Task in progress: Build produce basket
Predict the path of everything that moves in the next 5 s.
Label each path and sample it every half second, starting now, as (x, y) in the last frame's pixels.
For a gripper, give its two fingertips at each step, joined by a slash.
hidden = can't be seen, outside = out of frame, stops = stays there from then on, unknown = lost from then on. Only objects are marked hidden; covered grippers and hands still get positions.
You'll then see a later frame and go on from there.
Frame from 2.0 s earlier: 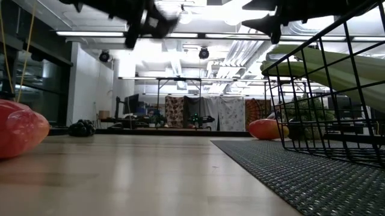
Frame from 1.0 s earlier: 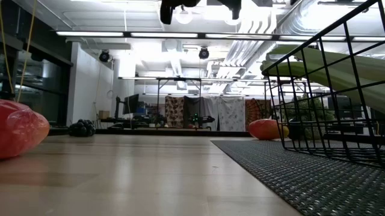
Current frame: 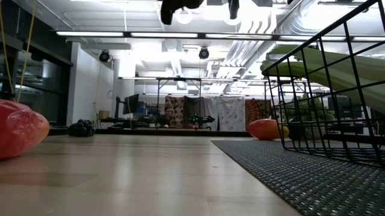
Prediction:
robot's left gripper: (203, 2)/outside outside outside outside outside outside outside outside outside outside outside
robot's right gripper: outside outside outside outside (378, 61)/(382, 66) outside outside (300, 5)/(313, 27) (224, 11)/(225, 30) outside/(231, 7) outside/(231, 12)

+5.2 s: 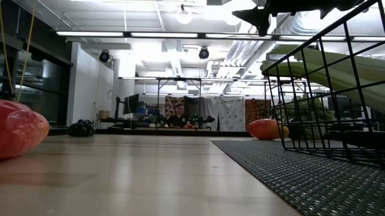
red-orange mango: (13, 128) (13, 128) (13, 128) (18, 129) (63, 93) (121, 51) (178, 37) (192, 70) (196, 70) (196, 69) (207, 58)
robot's left gripper: outside (98, 46)/(47, 18) (81, 118)/(3, 107) (78, 145)/outside (86, 151)/(22, 148) (149, 56)/(134, 48) (175, 48)/(178, 47) (191, 75)/(195, 75) (194, 75)/(198, 75) (195, 75)/(198, 74) (188, 64)/(192, 58)
robot's right gripper: outside/(231, 13) outside/(232, 16) (232, 8)/(233, 26) (232, 9)/(233, 27) (232, 10)/(233, 28) (232, 6)/(232, 25) (228, 7)/(231, 30) (215, 49)/(223, 69) (201, 53)/(209, 74) (194, 57)/(203, 75) (204, 49)/(211, 64)

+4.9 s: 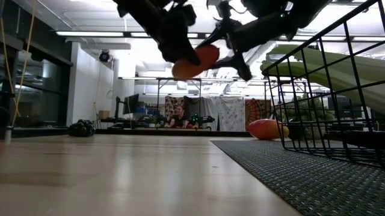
red-orange mango: (196, 62) (251, 38) (259, 13) (283, 9) (307, 4) (331, 0) (349, 30) (367, 59) (381, 83) (381, 83) (372, 117)
robot's left gripper: (193, 70)/(198, 66) outside outside outside outside outside outside stops
robot's right gripper: (197, 52)/(204, 67) (251, 29)/(256, 42) (262, 2)/(262, 18) outside/(260, 7) outside outside outside (375, 67)/outside outside (384, 62)/outside (381, 42)/outside

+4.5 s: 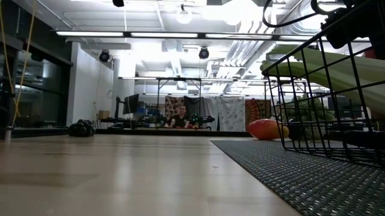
red-orange mango: (381, 83) (372, 117) (371, 126) stops
dark eggplant: (371, 140) (364, 140) (361, 144) stops
robot's right gripper: (384, 62)/outside (381, 42)/outside outside/(307, 18) outside/(263, 3) outside outside outside/(251, 7) outside/(251, 12) (251, 1)/(255, 29) (260, 88)/(278, 96) (253, 104)/(268, 107)

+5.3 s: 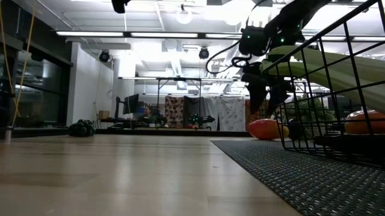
red-yellow mango: (268, 130) (272, 129) (275, 129) (276, 129) (276, 129) (274, 129) (268, 127) (265, 84) (262, 42) (259, 0) (260, 0)
robot's right gripper: (253, 113)/(268, 114) (254, 122)/(270, 122) (251, 117)/(267, 117) (262, 117)/(282, 114) (263, 131)/(285, 128) (262, 131)/(285, 130) (260, 128)/(274, 128) (230, 74)/(240, 78) (238, 21)/(242, 36) outside outside

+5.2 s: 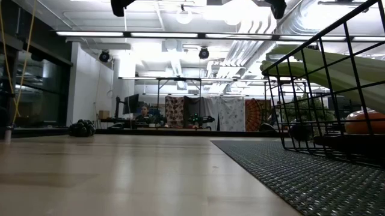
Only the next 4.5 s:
red-yellow mango: (261, 0) hidden hidden hidden hidden (377, 97) (360, 116) (336, 128) stops
robot's right gripper: outside outside outside outside outside outside outside outside/(303, 12) outside/(266, 25) outside/(234, 6)

